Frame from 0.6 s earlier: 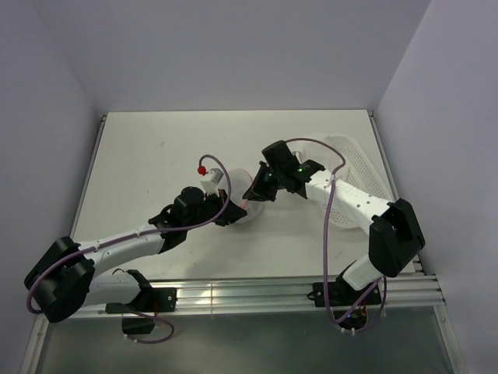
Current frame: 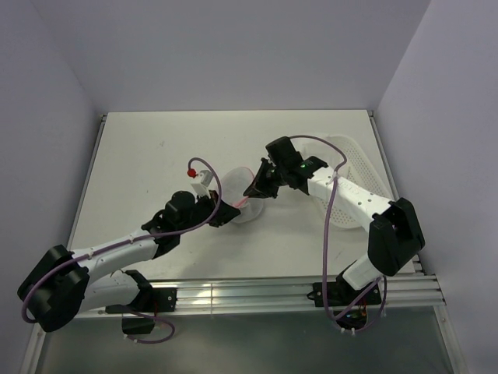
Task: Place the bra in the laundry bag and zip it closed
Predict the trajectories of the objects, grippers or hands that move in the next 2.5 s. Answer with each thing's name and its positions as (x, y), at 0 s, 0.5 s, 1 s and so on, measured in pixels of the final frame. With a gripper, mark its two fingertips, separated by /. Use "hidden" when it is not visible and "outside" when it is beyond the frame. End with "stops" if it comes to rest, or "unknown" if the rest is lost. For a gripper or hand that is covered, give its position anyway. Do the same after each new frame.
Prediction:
white mesh laundry bag with pink zipper: (242, 195) (239, 179) (234, 169) (228, 169) (231, 174) (231, 174)
robot's left gripper: (239, 211)/(239, 211) (228, 209)/(236, 210) (204, 185)/(214, 183) (201, 184)/(211, 182) (200, 173)/(211, 170) (199, 166)/(211, 165)
robot's right gripper: (247, 194)/(247, 194) (250, 178)/(250, 178) (221, 143)/(221, 143) (217, 162)/(224, 165) (222, 153)/(243, 161) (278, 151)/(301, 158)

